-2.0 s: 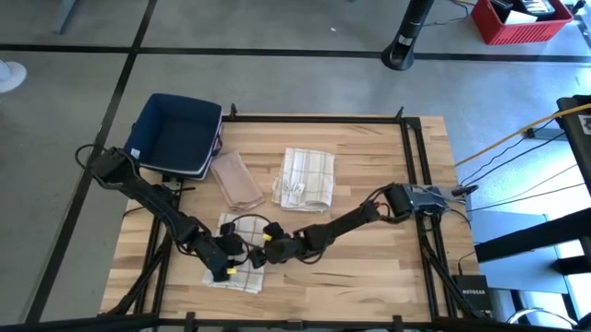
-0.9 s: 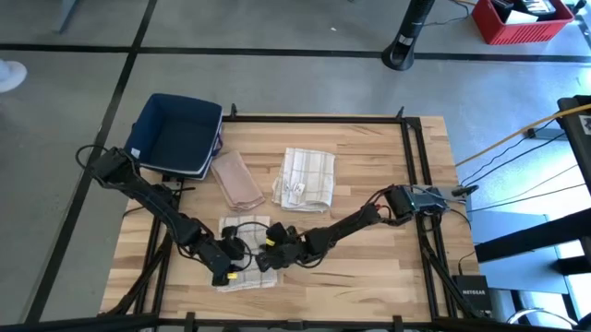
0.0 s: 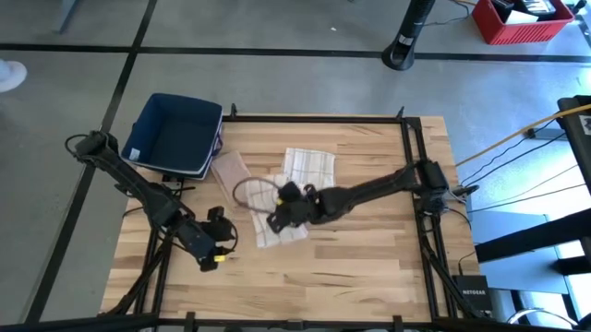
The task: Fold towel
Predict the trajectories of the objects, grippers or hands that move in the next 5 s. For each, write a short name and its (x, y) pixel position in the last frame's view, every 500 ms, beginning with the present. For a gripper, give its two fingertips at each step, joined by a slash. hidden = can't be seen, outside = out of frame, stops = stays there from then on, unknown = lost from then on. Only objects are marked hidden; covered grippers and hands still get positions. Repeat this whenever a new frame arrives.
white checked towel: (275, 209) (297, 184) (306, 181) stops
pink towel: (237, 181) (237, 181) (237, 181) (237, 181) (237, 181) (237, 181) (237, 181) (236, 198) (237, 259) (239, 264) (241, 269)
robot's left gripper: (235, 240)/(234, 251) (232, 244)/(230, 255) (232, 243)/(231, 254) (233, 243)/(231, 254) (233, 242)/(232, 253) (237, 233)/(237, 244) (244, 188)/(248, 196) (250, 206)/(253, 214) (235, 270)/(229, 280) (239, 266)/(233, 275) (241, 269)/(236, 277)
robot's right gripper: (278, 208)/(279, 207) (292, 176)/(293, 176) (313, 171)/(313, 171) (298, 167)/(299, 167) (316, 178)/(317, 178) (322, 187)/(332, 178) (319, 192)/(327, 178) (320, 203)/(327, 188) (305, 234)/(314, 219) (273, 247)/(282, 235) (263, 243)/(272, 234)

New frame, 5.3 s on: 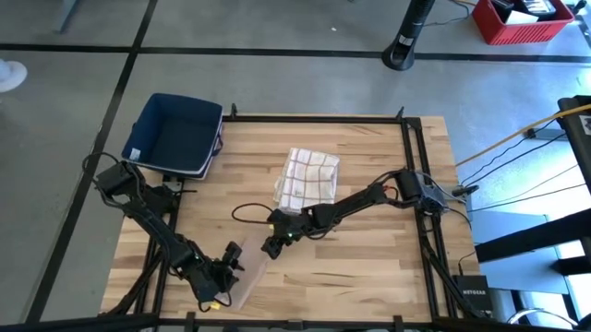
pink towel: (242, 272) (243, 270) (250, 267) (288, 228) (311, 196) (311, 177) stops
robot's left gripper: (242, 268)/(237, 276) (245, 265)/(240, 274) (242, 267)/(237, 277) (243, 266)/(237, 277) (243, 266)/(238, 276) (243, 266)/(238, 276) (243, 266)/(238, 276) (245, 264)/(240, 274) (247, 260)/(243, 270) (255, 245)/(252, 257) (255, 202)/(255, 204)
robot's right gripper: (262, 252)/(271, 243) (261, 256)/(265, 251) (270, 250)/(271, 249) (305, 220)/(305, 219) (314, 177)/(314, 176) (316, 151)/(316, 151) (316, 156)/(317, 153) (314, 164)/(317, 151) (294, 196)/(297, 186) (293, 190)/(295, 179) (319, 185)/(320, 174)

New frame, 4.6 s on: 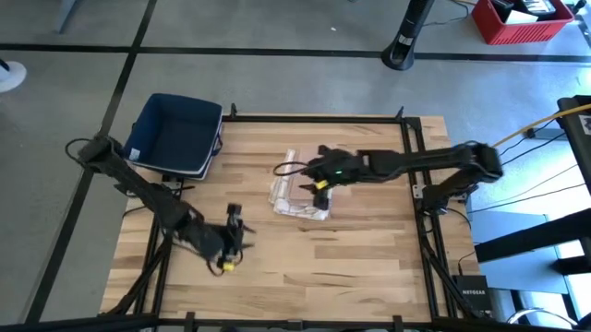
robot's left gripper: (256, 236)/(254, 247) (252, 194)/(252, 195) (238, 175)/(238, 176) (231, 175)/(231, 175) (226, 175)/(226, 175) (228, 183)/(228, 183) stops
robot's right gripper: (297, 187)/(299, 176) (324, 181)/(324, 173) (344, 171)/(344, 170) (357, 179)/(357, 179) (361, 185)/(361, 185) stops

